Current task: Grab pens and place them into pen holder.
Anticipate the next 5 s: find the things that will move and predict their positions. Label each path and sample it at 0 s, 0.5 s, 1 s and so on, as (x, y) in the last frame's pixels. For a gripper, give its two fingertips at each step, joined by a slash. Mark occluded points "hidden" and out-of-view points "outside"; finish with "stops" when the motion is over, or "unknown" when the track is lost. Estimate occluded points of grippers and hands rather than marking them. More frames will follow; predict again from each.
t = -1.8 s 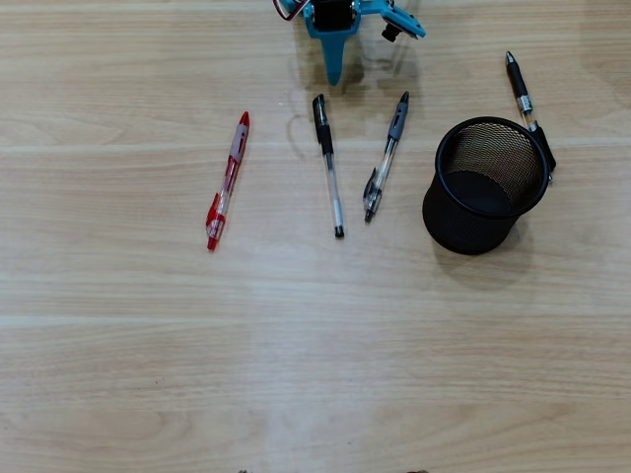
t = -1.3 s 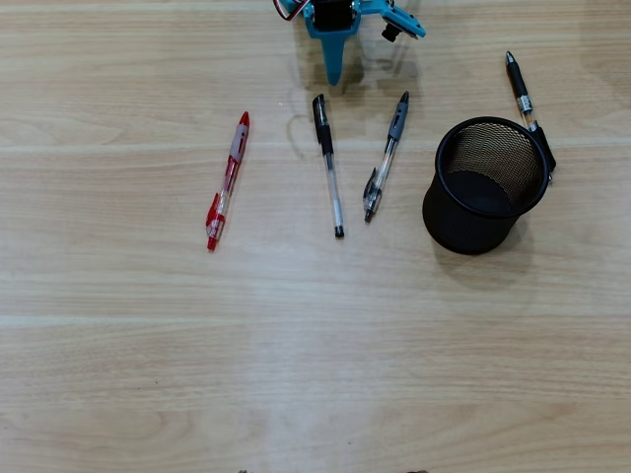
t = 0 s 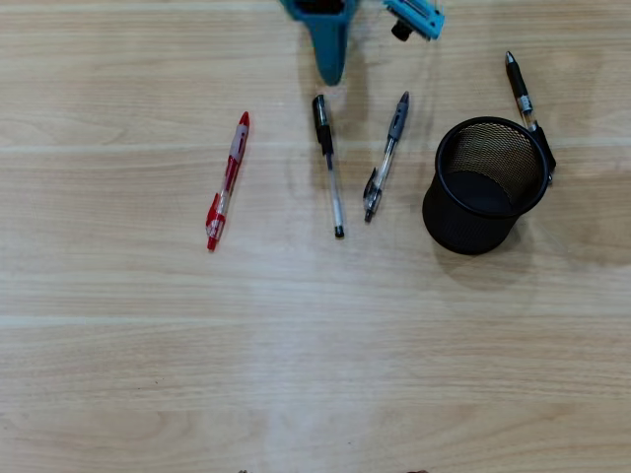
red pen: (228, 180) (228, 180) (228, 180) (228, 180) (226, 187) (379, 131) (463, 141) (506, 138) (479, 183) (471, 184) (471, 184)
gripper: (333, 92)/(333, 93) (275, 135)/(245, 138) (274, 165)/(237, 169) (252, 172)/(217, 173) (233, 194)/(227, 194) (389, 143)/(380, 144) (466, 155)/(459, 158) (514, 139)/(507, 142) (508, 145)/(472, 163) (334, 122)/(284, 125) (354, 91)/(320, 105)

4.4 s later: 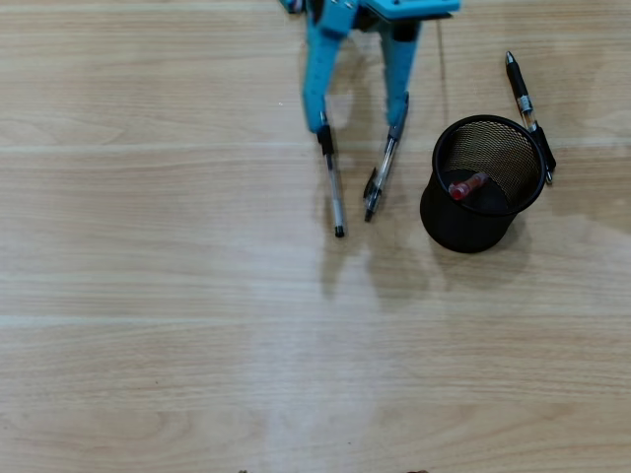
clear pen with black cap: (329, 166) (329, 166) (329, 166) (329, 166) (322, 177) (234, 244) (200, 278) (197, 285) (197, 285) (200, 274) (209, 226)
gripper: (376, 133)/(327, 137) (352, 87)/(318, 100) (356, 121)/(324, 134) (339, 121)/(311, 129) (325, 135)/(324, 135) (287, 122)/(286, 122) (253, 148)/(225, 161) (208, 210)/(190, 230) (203, 275)/(189, 298) (205, 265)/(192, 279) (223, 207)/(218, 210)

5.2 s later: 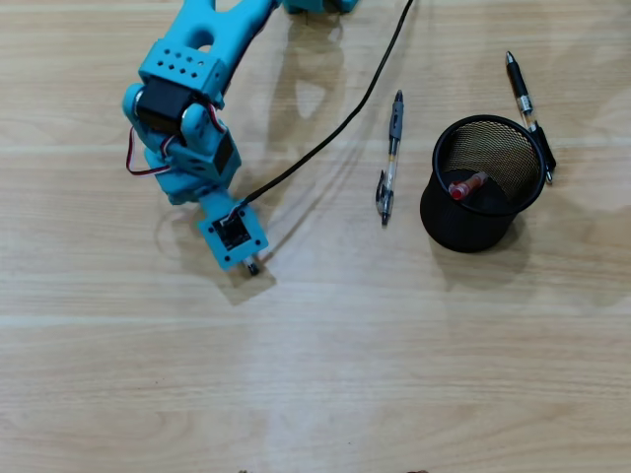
red pen: (471, 184) (471, 184) (471, 184) (471, 183) (470, 181) (473, 184) (480, 187) (489, 190) (498, 193) (507, 199) (513, 204)
clear pen with black cap: (212, 208) (260, 85) (383, 128) (458, 148) (489, 148) (509, 158) (519, 163) (527, 167) (536, 170) (544, 173) (549, 174)
black mesh pen holder: (482, 183) (482, 183) (482, 183) (481, 182) (480, 180) (480, 180) (486, 182) (494, 185) (501, 188) (509, 192) (514, 196)
gripper: (219, 197)/(214, 200) (277, 90)/(269, 90) (450, 143)/(442, 145) (480, 141)/(473, 144) (495, 149)/(489, 152) (495, 140)/(449, 158) (377, 63)/(334, 71) (422, 112)/(384, 122) (416, 112)/(381, 121) (427, 141)/(414, 144) (393, 151)/(387, 152)

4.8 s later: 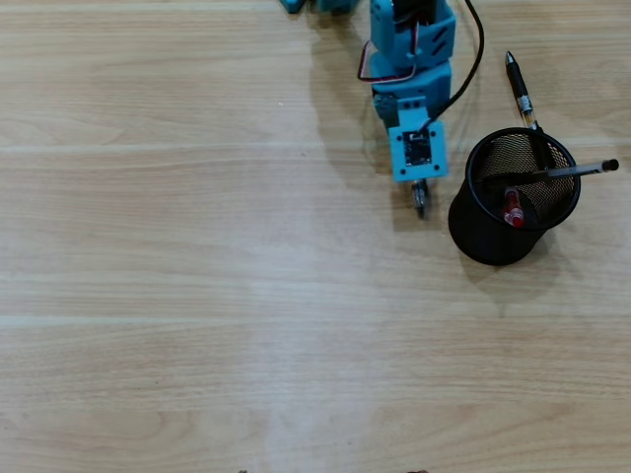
clear pen with grey grip: (411, 154) (389, 158) (487, 167) (540, 178) (531, 185) stops
black retractable pen: (529, 117) (529, 117) (529, 117) (529, 117) (529, 117) (529, 117) (529, 117) (529, 117) (529, 117) (548, 113) (590, 77)
gripper: (415, 139)/(409, 141) (390, 157)/(384, 159) (543, 150)/(536, 154) (539, 174)/(518, 185) (496, 119)/(455, 141) (423, 35)/(391, 54) (496, 45)/(467, 62) (545, 64)/(515, 80) (552, 82)/(523, 98) (552, 96)/(543, 101) (603, 72)/(597, 76)

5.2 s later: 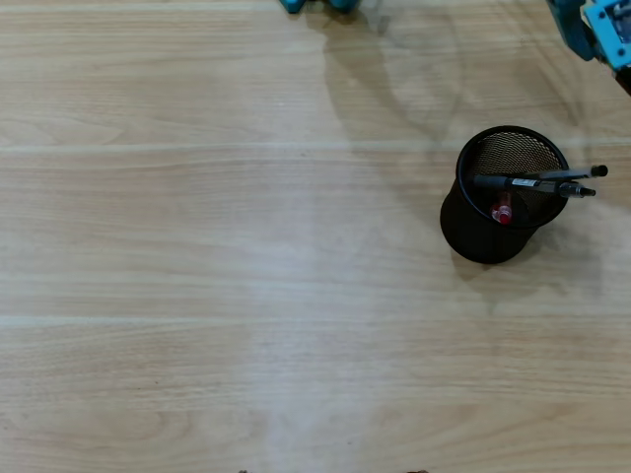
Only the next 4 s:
clear pen with grey grip: (531, 185) (531, 185) (529, 185) (523, 185) stops
black retractable pen: (609, 59) (556, 107) (503, 173) (500, 179) stops
gripper: (618, 47)/(610, 52) (545, 145)/(536, 149) (501, 173)/(493, 177) (504, 168)/(493, 173) (525, 124)/(503, 134) (388, 8)/(374, 2) (372, 5)/(366, 12) (378, 56)/(370, 67) (372, 76)/(362, 88)

